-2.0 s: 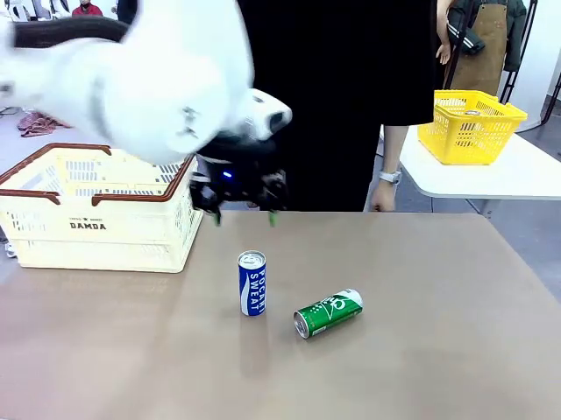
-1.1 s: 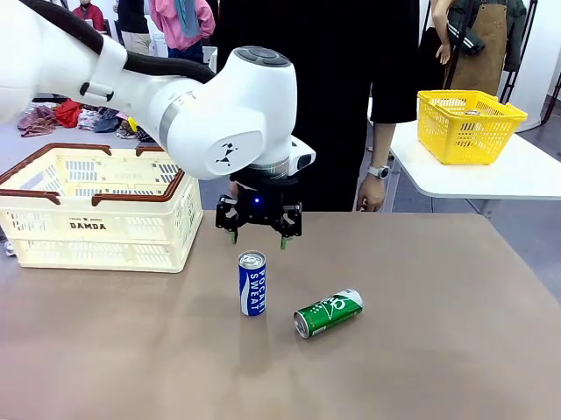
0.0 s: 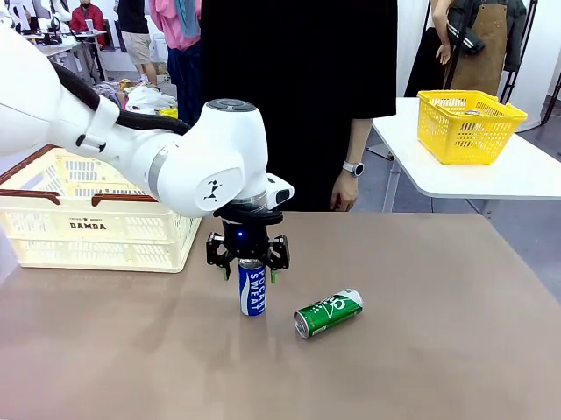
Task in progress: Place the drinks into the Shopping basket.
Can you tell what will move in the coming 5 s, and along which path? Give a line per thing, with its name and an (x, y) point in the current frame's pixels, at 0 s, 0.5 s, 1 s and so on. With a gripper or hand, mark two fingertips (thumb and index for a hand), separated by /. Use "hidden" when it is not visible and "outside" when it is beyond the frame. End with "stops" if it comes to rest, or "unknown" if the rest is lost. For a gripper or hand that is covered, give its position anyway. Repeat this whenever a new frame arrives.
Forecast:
blue Pocari Sweat can: (252, 283) (253, 283) (254, 284) (247, 253) (242, 227) (240, 222) (160, 151) (123, 139) (129, 153) (138, 172) (129, 208)
robot's left gripper: (273, 281)/(230, 277) (269, 283)/(239, 280) (269, 284)/(243, 281) (268, 257)/(241, 253) (259, 229)/(231, 222) (260, 229)/(232, 223) (171, 140)/(149, 134) (132, 136)/(109, 135) (136, 139)/(114, 136) (149, 178)/(132, 171) (138, 207)/(122, 200)

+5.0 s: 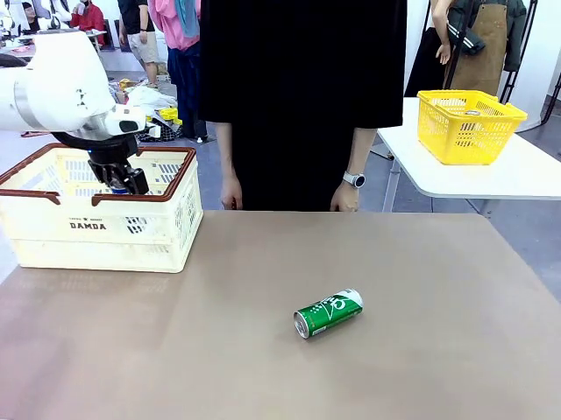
blue Pocari Sweat can: (129, 208) (127, 214) (130, 216) (135, 225) stops
hand on the left: (240, 209)/(230, 213) (241, 210)/(231, 214) (241, 210)/(231, 214) (241, 210)/(231, 214) (241, 210)/(231, 214) (241, 210)/(231, 214) (241, 210)/(231, 214) (241, 210)/(231, 214) (246, 211)/(236, 216) (273, 211)/(265, 219) (285, 211)/(277, 219)
hand on the right: (332, 211)/(341, 216) (334, 211)/(343, 215) (334, 211)/(343, 215) (335, 211)/(344, 215) (335, 211)/(343, 215) (334, 211)/(343, 215) (334, 211)/(343, 215) (335, 211)/(344, 215) (340, 210)/(349, 213) (373, 156)/(383, 156) (438, 116)/(449, 115)
robot's left gripper: (138, 207)/(122, 200) (137, 212)/(119, 207) (139, 213)/(121, 209) (143, 207)/(114, 201) (145, 161)/(118, 165) (105, 92)/(102, 129) (10, 108)/(26, 150) outside/(11, 145) outside/(14, 146) stops

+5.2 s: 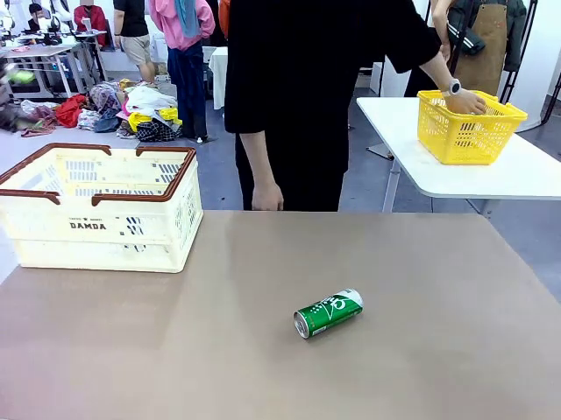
blue Pocari Sweat can: (470, 130) (471, 104) (467, 92) (359, 192) (309, 225) (259, 258) (250, 296) stops
hand on the left: (281, 210)/(273, 219) (266, 208)/(258, 215) (254, 209)/(245, 214) (232, 202)/(226, 206) (231, 200)/(226, 203) (231, 198)/(226, 200) (228, 189)/(223, 192) (229, 191)/(224, 194) (240, 196)/(234, 199) (251, 199)/(245, 203) (249, 199)/(244, 203)
hand on the right: (466, 114)/(479, 113) (462, 102)/(473, 100) (445, 86)/(466, 86) (352, 177)/(373, 194) (297, 210)/(324, 227) (243, 242)/(275, 261) (228, 281)/(268, 299) (246, 255)/(281, 274) (309, 225)/(330, 237) (366, 210)/(375, 215) (333, 210)/(343, 215)
robot's left gripper: (30, 83)/(40, 125) (47, 74)/(56, 116) (188, 105)/(175, 132) (223, 158)/(205, 170) (231, 141)/(203, 152) outside outside outside (160, 147)/(129, 165) (279, 217)/(245, 215) (317, 255)/(282, 243)

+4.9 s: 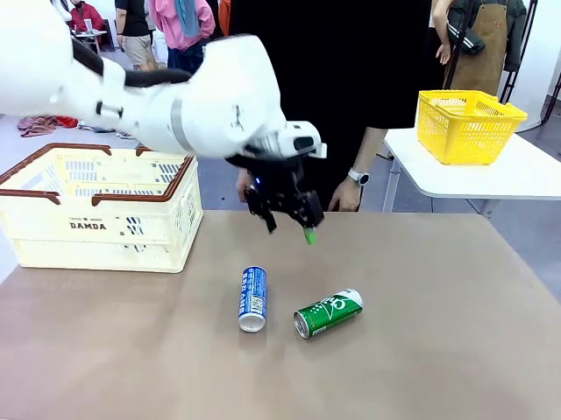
green soda can: (328, 313) (328, 313) (328, 313) (328, 313) (328, 313) (328, 313) (327, 313) (328, 312) (331, 305) (324, 275) (296, 242)
hand on the right: (330, 210)/(339, 216) (349, 209)/(356, 212) (338, 209)/(345, 212) (333, 207)/(340, 211) (333, 207)/(340, 211) (334, 208)/(341, 212) (335, 208)/(342, 212) (337, 208)/(344, 212) outside outside outside
robot's left gripper: (311, 242)/(276, 233) (333, 294)/(300, 276) (330, 290)/(297, 272) (349, 303)/(313, 281) (335, 318)/(305, 289) (346, 336)/(318, 308) (349, 333)/(321, 306) (343, 328)/(325, 312) (345, 322)/(331, 310) (345, 287)/(326, 275) (317, 260)/(297, 248)

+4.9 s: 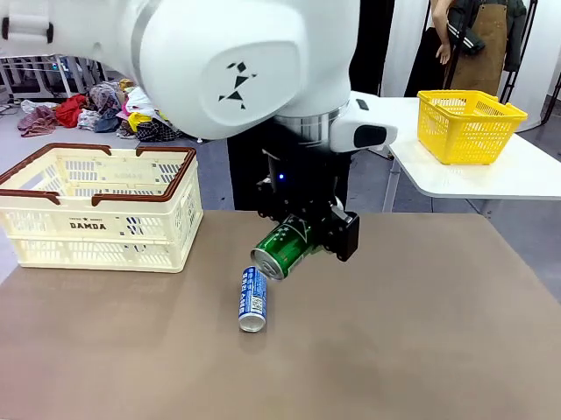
green soda can: (294, 241) (303, 249) (174, 145) (0, 138) (2, 141) (51, 149) (84, 174) (85, 188) (86, 194) (87, 194) (90, 216)
robot's left gripper: (316, 258)/(297, 245) (325, 267)/(306, 254) (207, 162)/(191, 158) (30, 147)/(12, 148) (32, 152)/(15, 154) (91, 157)/(78, 155) (108, 183)/(96, 183) (110, 196)/(98, 196) (108, 205)/(95, 205) (107, 205)/(93, 205) (113, 200)/(87, 199)

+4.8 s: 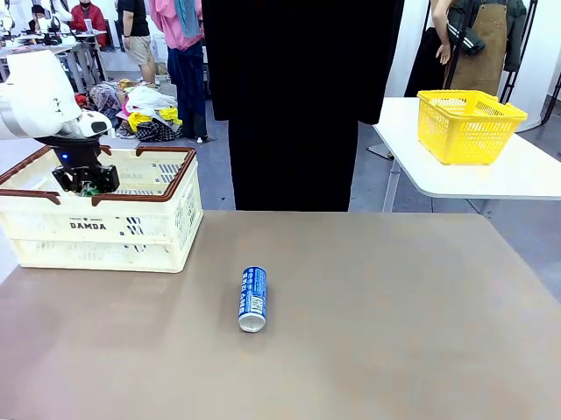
green soda can: (89, 201) (93, 238) (91, 238) (100, 239) (109, 240) (112, 240) stops
robot's left gripper: (110, 204)/(90, 203) (116, 195)/(83, 193) (115, 170)/(85, 172) (75, 108)/(70, 135) (15, 130)/(38, 169) (30, 120)/(49, 159) (29, 121)/(49, 159) (29, 121)/(49, 159) (99, 91)/(84, 133) (232, 173)/(184, 191) (278, 200)/(231, 217)

